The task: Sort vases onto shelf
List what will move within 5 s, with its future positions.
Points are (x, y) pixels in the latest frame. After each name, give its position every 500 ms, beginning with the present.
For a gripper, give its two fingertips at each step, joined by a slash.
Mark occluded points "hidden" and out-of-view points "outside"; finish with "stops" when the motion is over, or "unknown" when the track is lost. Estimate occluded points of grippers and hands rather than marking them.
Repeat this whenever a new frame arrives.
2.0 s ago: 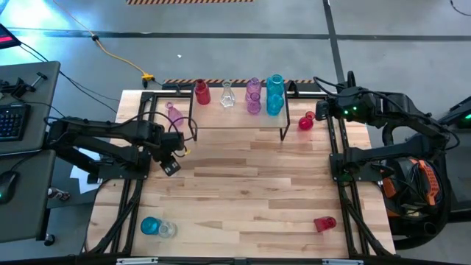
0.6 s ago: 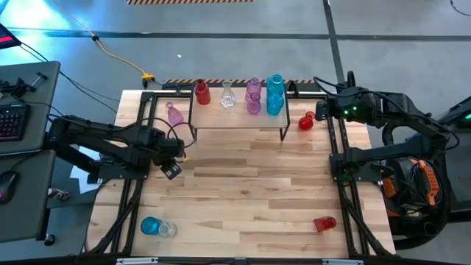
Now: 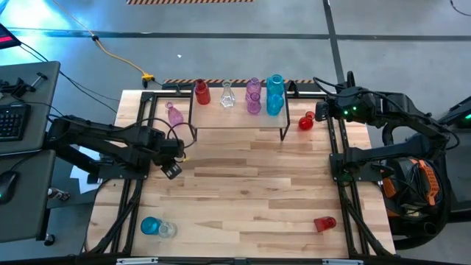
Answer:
clear glass vase: hidden hidden hidden hidden (195, 157) (210, 114) (226, 101) (228, 100) (228, 102) (227, 104) (226, 106)
robot's left gripper: (169, 165)/(171, 168) (170, 166)/(173, 169) (171, 167)/(172, 168) (175, 167)/(175, 168) (192, 154)/(192, 154) (200, 113)/(201, 113) (218, 99)/(218, 99) (226, 105)/(226, 105) (222, 104)/(223, 104) stops

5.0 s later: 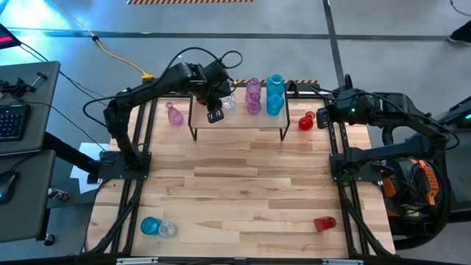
clear glass vase: (226, 106) (223, 107) (221, 107) (218, 108) (215, 109) (215, 108) (218, 108) (220, 107) (223, 107) stops
robot's left gripper: (221, 106)/(221, 106) (221, 105)/(221, 106) (221, 104)/(222, 106) (217, 103)/(217, 105) (208, 107)/(208, 110) (208, 105)/(209, 107) (212, 103)/(213, 106) (213, 102)/(214, 104) (214, 101)/(215, 103) (218, 107)/(218, 109) (217, 106)/(217, 109)

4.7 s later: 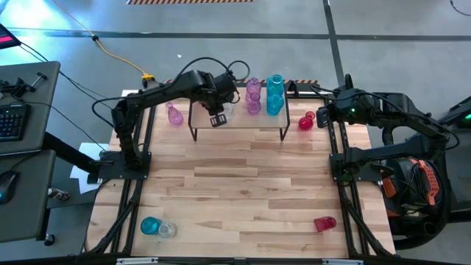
robot's left gripper: (218, 106)/(218, 108) (213, 105)/(214, 107) (199, 102)/(200, 104) (189, 109)/(190, 111) (186, 126)/(187, 128) (176, 150)/(177, 152) (155, 169)/(156, 171) (146, 186)/(147, 188) (141, 202)/(143, 205) (144, 212)/(146, 215) (144, 221)/(146, 225)
robot's right gripper: (319, 109)/(319, 109) (319, 109)/(319, 109) (316, 110)/(316, 110) (320, 116)/(320, 116) (319, 122)/(319, 122) (318, 125)/(318, 125) (316, 130)/(316, 130) (307, 138)/(307, 138) (304, 148)/(304, 148) (304, 154)/(304, 154) (300, 154)/(300, 154)

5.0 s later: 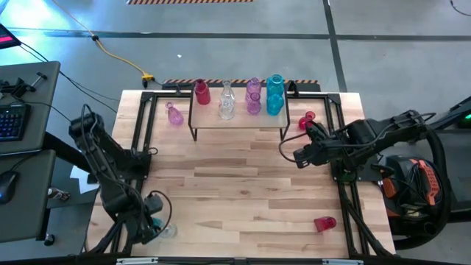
short teal bottle vase: (151, 226) (152, 225) (152, 225) (151, 220) (151, 205) (170, 184) (194, 169) (211, 161) (222, 162) (230, 169) (235, 175)
robot's left gripper: (144, 221)/(146, 225) (147, 221)/(149, 225) (147, 222)/(147, 222) (143, 216)/(144, 217) (143, 198)/(143, 198) (162, 179)/(162, 179) (184, 164)/(184, 165) (202, 153)/(203, 153) (219, 160)/(219, 161) (225, 167)/(225, 167) (227, 171)/(227, 171)
robot's right gripper: (300, 154)/(300, 154) (299, 155)/(299, 155) (299, 155)/(299, 155) (299, 158)/(299, 158) (294, 160)/(299, 155) (279, 146)/(285, 139) (254, 145)/(258, 134) (234, 149)/(237, 138) (228, 161)/(229, 149) (230, 170)/(232, 160) (228, 179)/(230, 168)

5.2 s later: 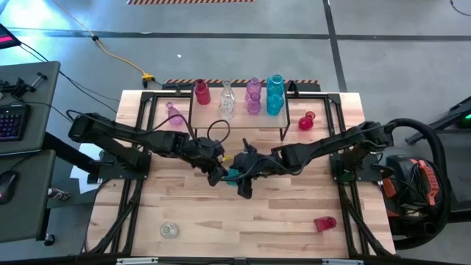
short teal bottle vase: (235, 177) (237, 180) (237, 180) (237, 178) (237, 177) (238, 175) (238, 174) (238, 173) (244, 173) (250, 174) (267, 142)
robot's left gripper: (228, 174)/(228, 174) (229, 175)/(229, 175) (229, 173)/(229, 173) (229, 173)/(229, 173) (231, 172)/(231, 172) (231, 171)/(231, 173) (230, 170)/(231, 172) (230, 169)/(232, 171) (232, 166)/(233, 168) (233, 165)/(234, 166) (236, 156)/(237, 157)
robot's right gripper: (228, 179)/(230, 169) (227, 182)/(228, 172) (227, 178)/(227, 174) (226, 180)/(227, 173) (226, 177)/(227, 171) (227, 177)/(228, 172) (228, 176)/(229, 171) (228, 176)/(230, 171) (234, 177)/(236, 173) (237, 175)/(238, 170) (253, 138)/(256, 133)

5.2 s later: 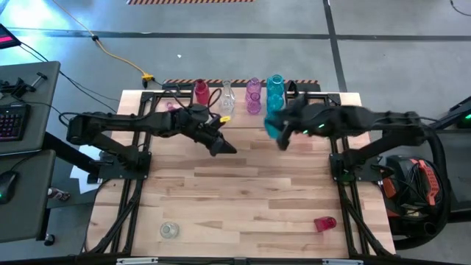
short teal bottle vase: (274, 126) (307, 99) (305, 106) (283, 121) (277, 123) (276, 122) (276, 121) stops
robot's left gripper: (236, 151)/(237, 152) (236, 140)/(237, 141) (235, 132)/(236, 133) stops
robot's right gripper: (267, 120)/(269, 116) (305, 93)/(307, 88) (305, 102)/(307, 98) (281, 119)/(284, 114) (272, 119)/(275, 115) (273, 118)/(275, 114) (274, 114)/(277, 111) (275, 113)/(278, 110) stops

